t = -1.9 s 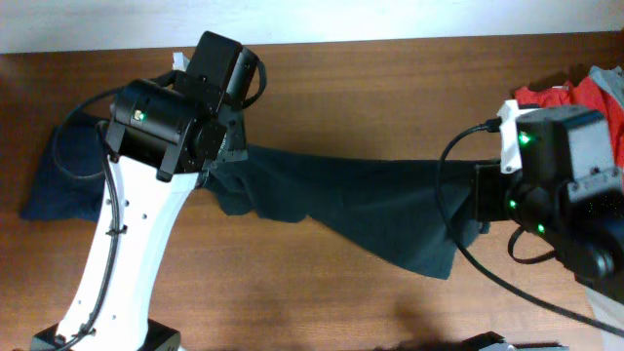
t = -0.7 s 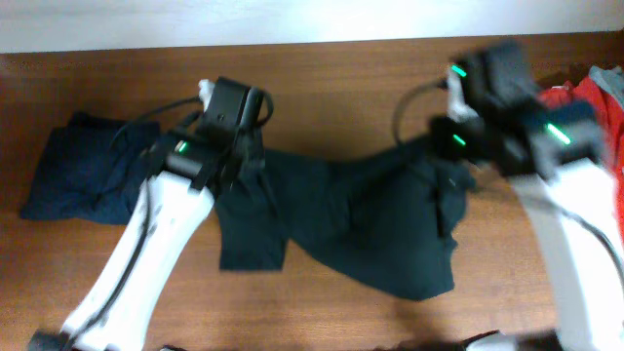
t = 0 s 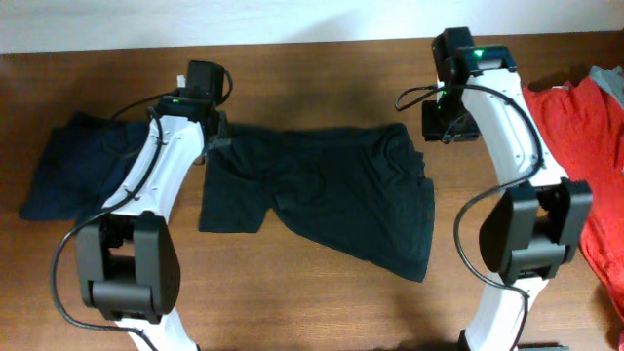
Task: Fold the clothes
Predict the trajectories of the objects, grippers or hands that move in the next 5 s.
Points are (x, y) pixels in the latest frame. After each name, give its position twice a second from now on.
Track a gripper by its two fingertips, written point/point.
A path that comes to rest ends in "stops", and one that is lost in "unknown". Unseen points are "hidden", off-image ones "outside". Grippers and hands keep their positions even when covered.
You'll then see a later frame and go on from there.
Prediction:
dark green T-shirt: (330, 190) (330, 190) (330, 190) (330, 190) (330, 189) (316, 175) (310, 173) (310, 174) (310, 174) (312, 172) (322, 161)
robot's left gripper: (192, 138)/(209, 135) (250, 146)/(266, 152) (305, 163)/(319, 175) (316, 183)/(320, 188) (315, 144)/(315, 144) (255, 60)/(255, 60) (236, 52)/(246, 55) (208, 74)/(248, 86) (209, 83)/(257, 94) stops
robot's right gripper: (431, 139)/(452, 138) (421, 136)/(449, 140) (450, 140)/(478, 149) (450, 140)/(478, 149) (450, 140)/(477, 149) (449, 140)/(477, 149) (449, 140)/(477, 149) (393, 112)/(421, 113) (373, 135)/(391, 135) (396, 131)/(396, 131) (439, 89)/(439, 89)

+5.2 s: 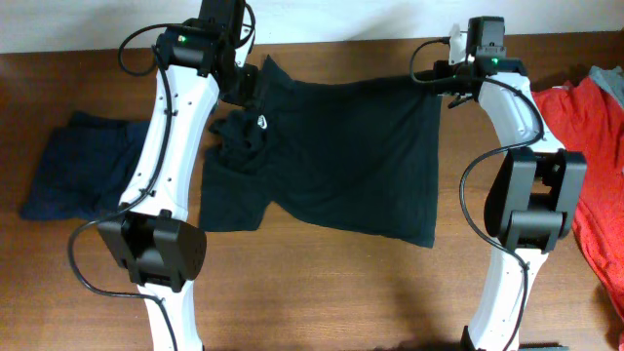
dark green T-shirt: (328, 156) (328, 157) (328, 157) (328, 157) (327, 160) (326, 163) (328, 171) (345, 191) stops
robot's left gripper: (209, 85)/(257, 96) (183, 108)/(234, 117) (130, 140)/(191, 135) (194, 229)/(237, 218) (216, 217)/(221, 215) (221, 253)/(221, 253) (222, 258)/(222, 258) (218, 273)/(227, 269) (215, 245)/(230, 240) (246, 135)/(265, 141) (272, 130)/(290, 139)
robot's right gripper: (438, 79)/(440, 79) (486, 73)/(508, 78) (500, 116)/(535, 129) (434, 194)/(460, 207) (413, 206)/(438, 217) (417, 222)/(441, 237) (442, 246)/(442, 247) (476, 249)/(477, 249) (476, 244)/(487, 250) (443, 186)/(469, 200) (433, 182)/(458, 195)

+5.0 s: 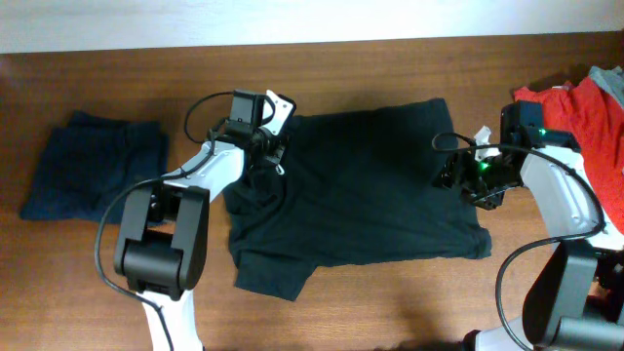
robot's left gripper: (272, 130)/(290, 139) (270, 136)/(270, 136) (269, 115)/(281, 121) (293, 131)/(306, 140) (280, 119)/(295, 128) (223, 94)/(239, 101) (218, 96)/(240, 99) (249, 113)/(261, 112) (214, 74)/(214, 74) (197, 78)/(214, 77) (201, 118)/(212, 117)
robot's right gripper: (433, 182)/(458, 195) (397, 186)/(423, 194) (397, 190)/(420, 198) (397, 189)/(420, 197) (397, 189)/(420, 197) (397, 189)/(420, 198) (397, 189)/(420, 197) (397, 189)/(420, 198) (397, 189)/(420, 198) (397, 190)/(421, 198) (404, 193)/(429, 201)

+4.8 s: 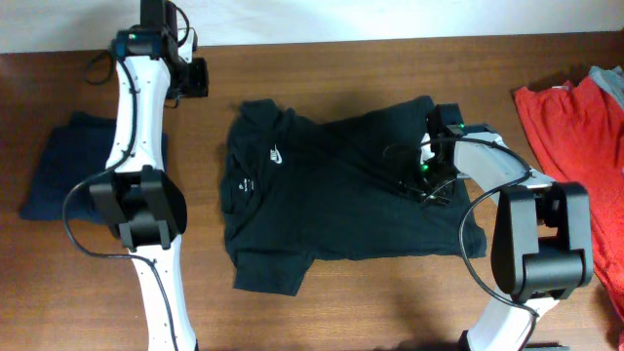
dark green T-shirt: (342, 190) (342, 190) (339, 189) (325, 185) (316, 182) (325, 180) (348, 174) (354, 173) stops
robot's left gripper: (188, 94)/(207, 92) (229, 145)/(235, 144) (227, 153)/(228, 153) (196, 151)/(198, 151) (190, 112)/(197, 111) (233, 113)/(238, 113) (234, 126)/(238, 126) (235, 140)/(235, 140) (184, 133)/(186, 133) (198, 194)/(206, 193) (228, 254)/(256, 250)
robot's right gripper: (398, 194)/(421, 201) (406, 192)/(432, 201) (397, 196)/(423, 203) (404, 196)/(430, 202) (417, 148)/(420, 149) (406, 136)/(408, 137) (443, 130)/(444, 131) (443, 113)/(461, 124) (480, 113)/(510, 125) (464, 180)/(500, 201) (445, 220)/(479, 242)

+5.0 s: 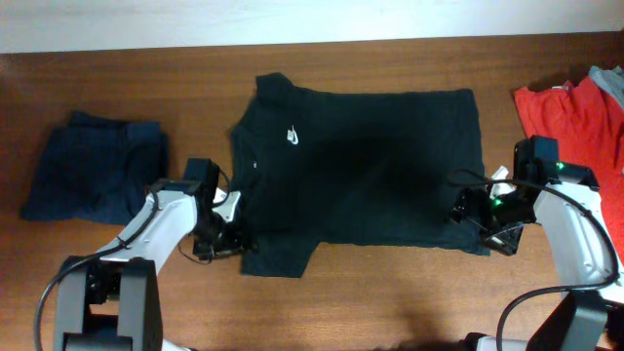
dark green T-shirt: (354, 173) (354, 173) (351, 176) (344, 179) (344, 180) (344, 183) (344, 180) (343, 176) (343, 174) stops
robot's left gripper: (228, 254)/(256, 250) (242, 264)/(260, 262) (244, 280)/(244, 280) (218, 275)/(218, 275) (218, 273)/(218, 273) (218, 273)/(218, 273) (209, 273)/(209, 273) (208, 210)/(208, 210) (218, 173)/(218, 173) (202, 155)/(221, 149) (238, 180)/(257, 181)
robot's right gripper: (445, 220)/(479, 242) (445, 219)/(479, 241) (448, 219)/(483, 241) (441, 244)/(473, 269) (444, 259)/(459, 273) (460, 264)/(460, 265) (470, 267)/(470, 268) (462, 217)/(462, 217) (455, 183)/(455, 183) (442, 171)/(464, 191) (431, 200)/(455, 218)

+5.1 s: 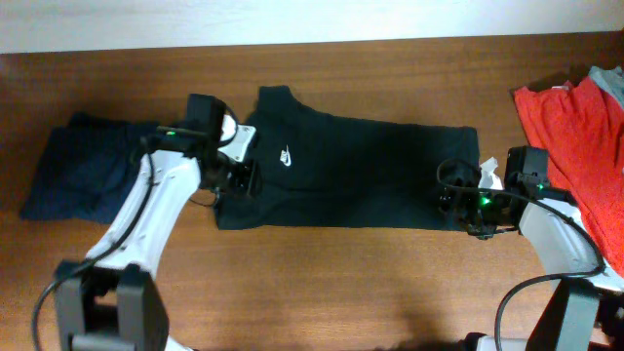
robot's left gripper: (243, 184)/(261, 187) (251, 197)/(265, 200) (257, 202)/(271, 207) (260, 181)/(260, 181) (255, 147)/(269, 154) (244, 160)/(264, 170) (226, 157)/(236, 160) (206, 159)/(233, 160) (229, 201)/(236, 200) (224, 208)/(234, 207) (212, 193)/(234, 189)
robot's right gripper: (431, 200)/(454, 218) (431, 199)/(454, 217) (431, 199)/(454, 217) (431, 199)/(454, 217) (431, 199)/(454, 217) (430, 203)/(453, 221) (430, 203)/(453, 222) (438, 216)/(466, 235) (440, 216)/(468, 236) stops

